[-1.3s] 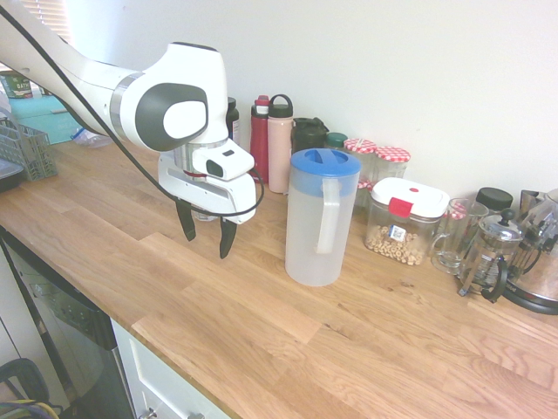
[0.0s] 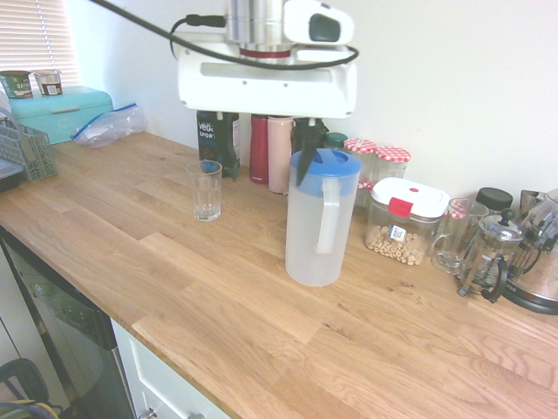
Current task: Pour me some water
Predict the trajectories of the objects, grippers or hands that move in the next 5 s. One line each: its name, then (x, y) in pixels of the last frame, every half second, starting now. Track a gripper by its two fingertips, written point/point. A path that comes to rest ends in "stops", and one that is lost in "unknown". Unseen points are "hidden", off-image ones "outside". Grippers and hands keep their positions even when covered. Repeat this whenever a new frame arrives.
translucent pitcher with blue lid: (320, 216) (320, 216) (322, 213) (322, 211) (320, 211) (318, 212) (293, 200) (263, 186) (233, 171) (219, 177) (213, 184)
gripper: (304, 180)/(245, 176) (355, 214)/(301, 207) (349, 210)/(304, 204) (347, 207)/(308, 202) (335, 201)/(312, 198) (326, 204)/(320, 204) (316, 186)/(309, 186) (268, 155)/(262, 155) (238, 143)/(232, 144) (221, 149)/(216, 150) (217, 142)/(212, 143)

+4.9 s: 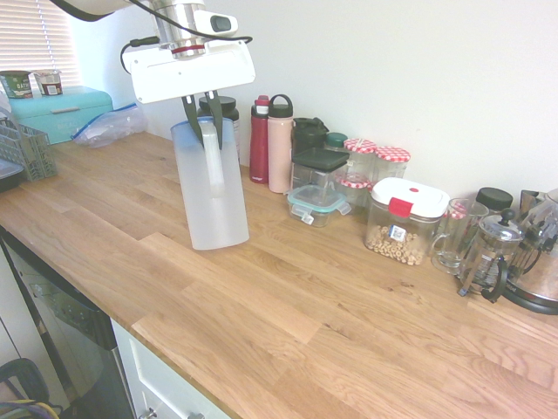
translucent pitcher with blue lid: (211, 183) (217, 186) (222, 189) (229, 189) (232, 188) (234, 181) (257, 187) (299, 195) (320, 206) (324, 215) (323, 214)
gripper: (216, 144)/(211, 146) (220, 146)/(215, 148) (221, 144)/(216, 146) (228, 144)/(223, 146) (231, 144)/(226, 146) (232, 134)/(227, 135) (263, 161)/(258, 162) (314, 177)/(308, 176) (327, 195)/(321, 195) (336, 210)/(329, 209) (336, 214)/(319, 212)

